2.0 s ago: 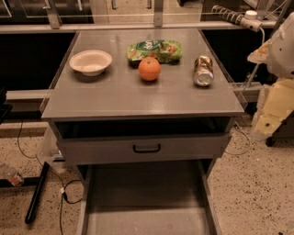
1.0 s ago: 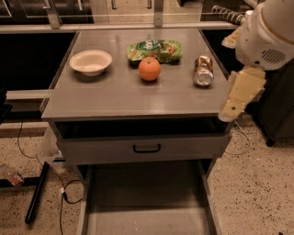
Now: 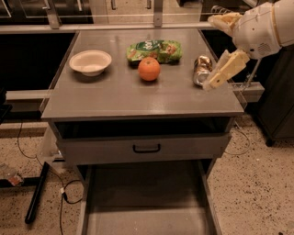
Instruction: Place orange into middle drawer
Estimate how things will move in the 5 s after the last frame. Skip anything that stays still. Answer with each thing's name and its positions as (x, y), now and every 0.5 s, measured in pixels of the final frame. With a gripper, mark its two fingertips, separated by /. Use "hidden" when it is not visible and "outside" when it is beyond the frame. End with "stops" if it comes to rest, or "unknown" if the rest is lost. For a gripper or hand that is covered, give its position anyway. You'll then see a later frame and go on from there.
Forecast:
white gripper with yellow fingers: (209, 20)/(205, 88) (202, 22)/(199, 88) (196, 25)/(193, 87) (187, 35)/(184, 90) (180, 40)/(176, 89) (172, 44)/(170, 88) (170, 46)/(167, 87) (162, 45)/(159, 85) (155, 43)/(151, 83) (156, 45)/(153, 85) (153, 50)/(150, 81)

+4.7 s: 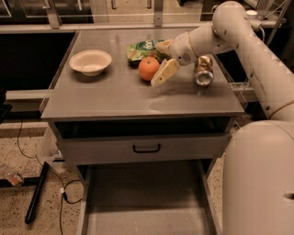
orange: (149, 69) (149, 69) (149, 68) (149, 68) (149, 66) (152, 64) (165, 72) (179, 88) (189, 112) (187, 135) (184, 146)
white gripper with yellow fingers: (156, 45)/(153, 85) (151, 53)/(149, 79) (149, 56)/(147, 76) (149, 56)/(147, 75) (149, 54)/(147, 73) (151, 51)/(150, 72) (164, 57)/(164, 81) (177, 72)/(178, 100) (187, 96)/(189, 126) (186, 119)/(186, 148) (183, 130)/(183, 158)

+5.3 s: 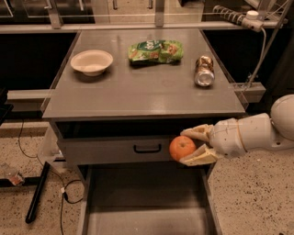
orange: (182, 149) (177, 164) (173, 172) (172, 176) (173, 178) (172, 181) (168, 186) (165, 192) (163, 195) (161, 196) (159, 197)
white gripper with yellow fingers: (181, 134)/(181, 161) (177, 150)/(175, 174) (174, 160)/(170, 182) (174, 165)/(168, 185) (175, 167)/(167, 186) (175, 170)/(166, 189) (170, 175)/(164, 194) (167, 181)/(161, 200) (164, 184)/(159, 203) (163, 185)/(157, 204) (161, 186)/(156, 205)

